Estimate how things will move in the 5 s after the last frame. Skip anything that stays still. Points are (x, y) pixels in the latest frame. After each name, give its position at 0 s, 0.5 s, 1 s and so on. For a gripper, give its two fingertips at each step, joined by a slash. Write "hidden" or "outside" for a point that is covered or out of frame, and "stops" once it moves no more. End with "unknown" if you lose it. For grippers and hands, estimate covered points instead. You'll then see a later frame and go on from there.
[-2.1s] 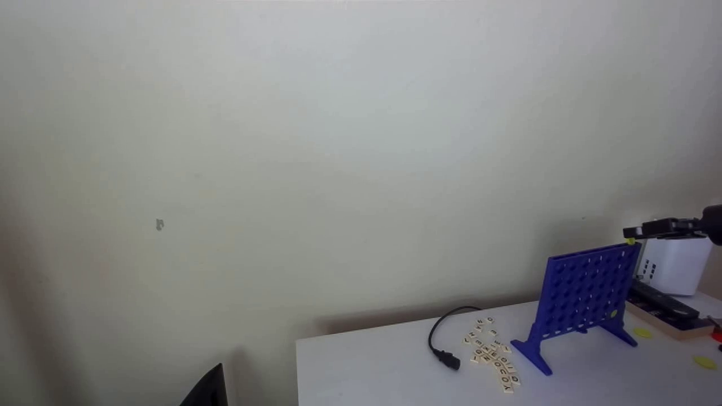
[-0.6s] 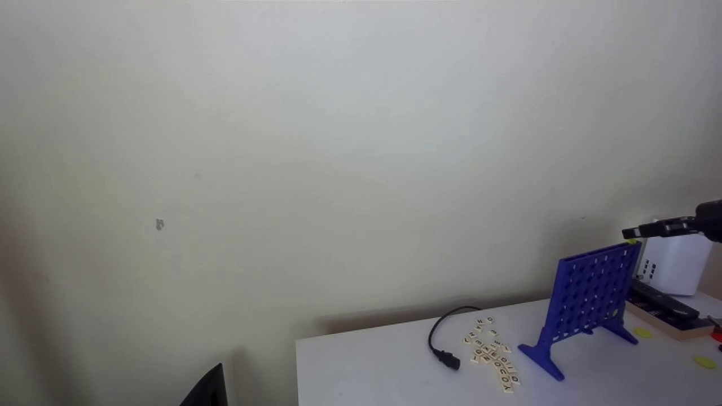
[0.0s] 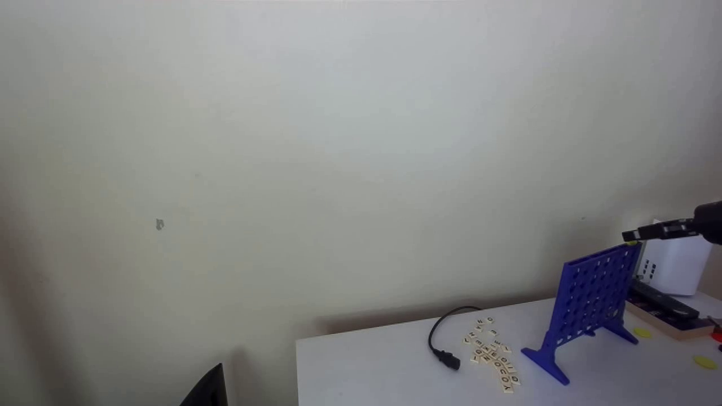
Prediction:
yellow game disc: (632, 241) (632, 241) (631, 263) (630, 287) (630, 304) stops
gripper: (632, 238)/(623, 239) (632, 238)/(623, 239) (635, 240)/(622, 241) (646, 242)/(622, 245) (647, 236)/(623, 237) (656, 234)/(632, 233) (673, 227)/(648, 227) (669, 222)/(642, 221) (663, 218)/(631, 217) (648, 227)/(615, 230) (654, 238)/(622, 242)

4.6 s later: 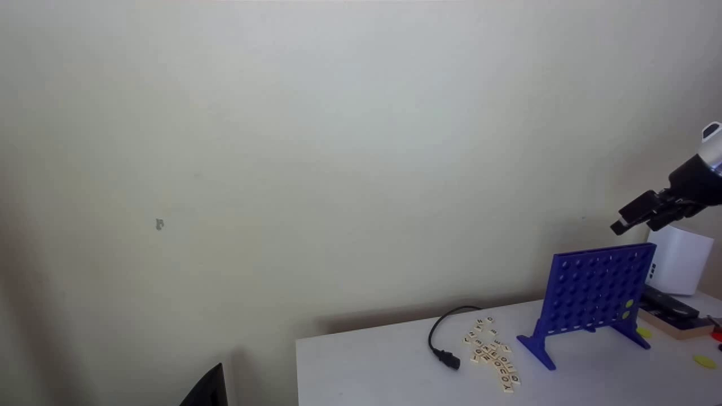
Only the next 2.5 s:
gripper: (648, 229)/(615, 233) (658, 240)/(626, 245) (688, 246)/(655, 252) outside/(690, 242) outside/(696, 211) outside/(702, 210)

